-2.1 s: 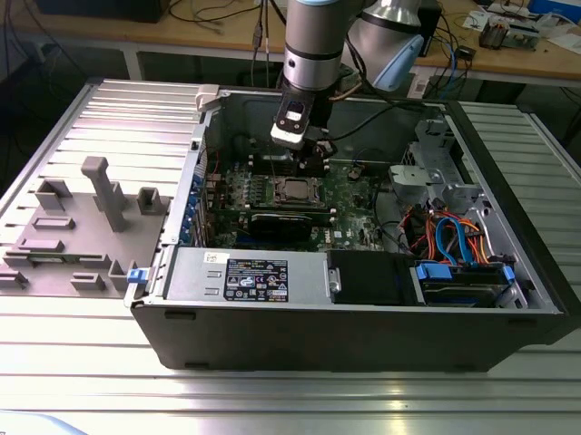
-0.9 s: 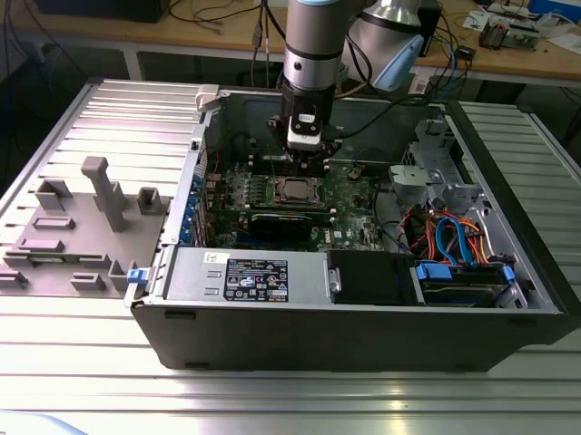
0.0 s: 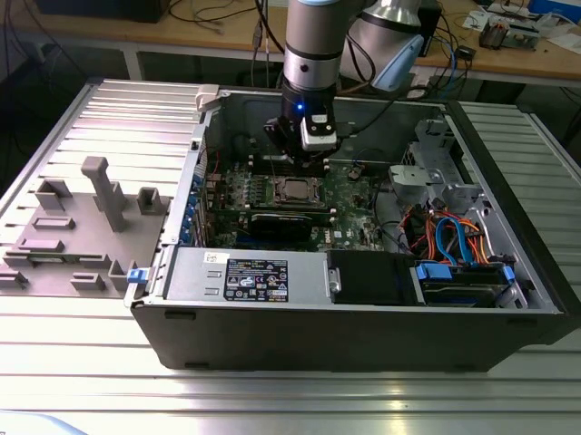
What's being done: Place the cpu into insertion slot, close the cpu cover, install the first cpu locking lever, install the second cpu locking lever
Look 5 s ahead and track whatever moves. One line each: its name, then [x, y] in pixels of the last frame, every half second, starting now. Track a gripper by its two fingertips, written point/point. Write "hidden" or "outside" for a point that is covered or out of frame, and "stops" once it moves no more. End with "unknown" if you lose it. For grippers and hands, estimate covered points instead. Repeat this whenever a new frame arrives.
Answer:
gripper: [298, 174]/[298, 174] [299, 175]/[299, 174] [301, 173]/[301, 173] [301, 173]/[300, 173] [300, 173]/[300, 173] [299, 173]/[299, 173] [295, 171]/[295, 171] [289, 171]/[289, 171] [282, 170]/[282, 170] stops

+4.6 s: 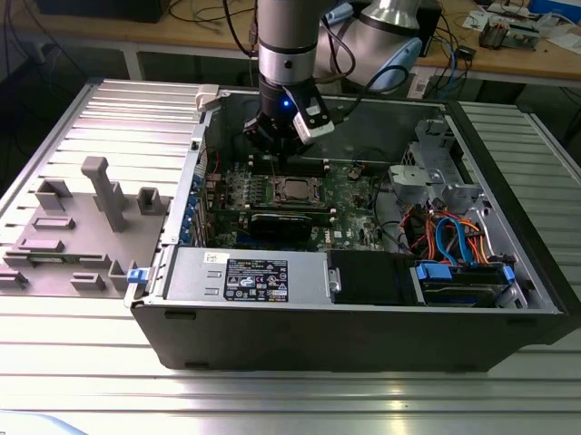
first metal CPU locking lever: [272, 166] [272, 166] [272, 166] [272, 166] [272, 166] [272, 166] [273, 166] [273, 165] [274, 165] [282, 167] [293, 169]
second metal CPU locking lever: [316, 189] [316, 189] [316, 189] [316, 189] [316, 189] [316, 189] [316, 189] [316, 189] [316, 189] [307, 192] [294, 195]
gripper: [282, 170]/[282, 170] [282, 168]/[282, 168] [281, 167]/[280, 167] [273, 167]/[273, 167] [267, 167]/[266, 167] [260, 163]/[260, 163] [260, 159]/[260, 159] [262, 157]/[262, 157] [265, 157]/[265, 157] [273, 157]/[272, 157] [274, 157]/[273, 157]

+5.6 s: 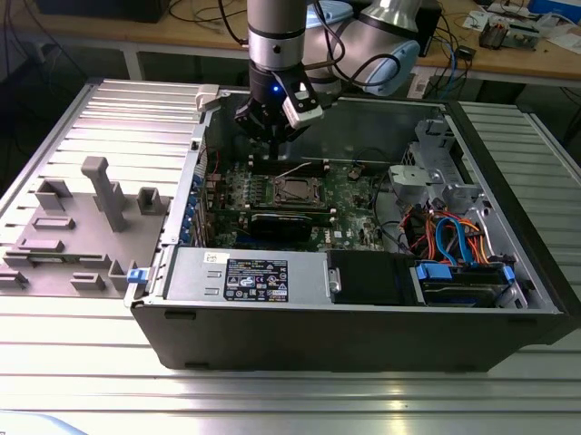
gripper: [274, 157]/[273, 157] [274, 157]/[274, 157] [275, 156]/[274, 156] [283, 161]/[282, 161] [285, 165]/[285, 165] [287, 167]/[286, 167] [289, 167]/[289, 167] [291, 167]/[290, 167] [292, 167]/[292, 167] [295, 167]/[294, 167] [299, 168]/[299, 168]

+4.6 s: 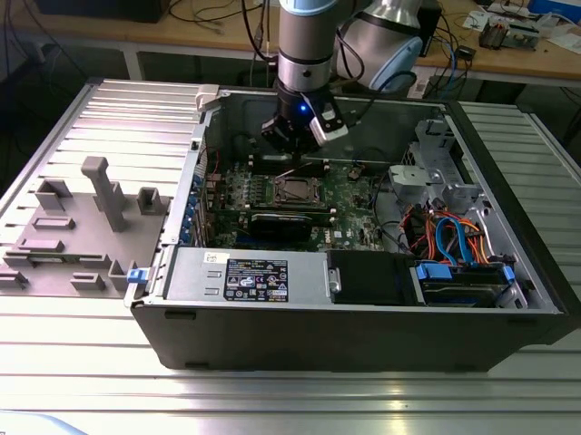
gripper: [295, 167]/[295, 167] [302, 171]/[302, 171] [303, 175]/[303, 175] stops

